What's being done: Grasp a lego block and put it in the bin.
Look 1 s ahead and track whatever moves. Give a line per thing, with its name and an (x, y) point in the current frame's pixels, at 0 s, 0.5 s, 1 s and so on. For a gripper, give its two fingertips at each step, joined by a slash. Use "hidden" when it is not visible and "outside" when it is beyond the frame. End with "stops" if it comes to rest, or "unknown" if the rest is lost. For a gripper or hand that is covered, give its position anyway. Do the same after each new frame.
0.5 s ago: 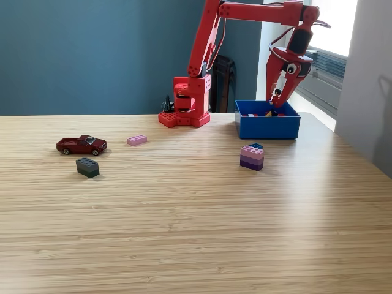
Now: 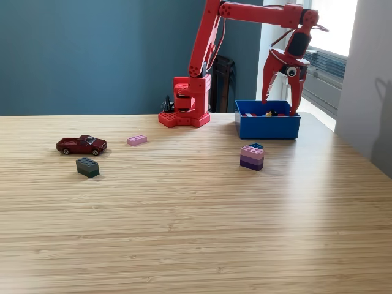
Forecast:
gripper: (265, 106)/(284, 117) (282, 102)/(283, 102) (255, 104)/(256, 104)

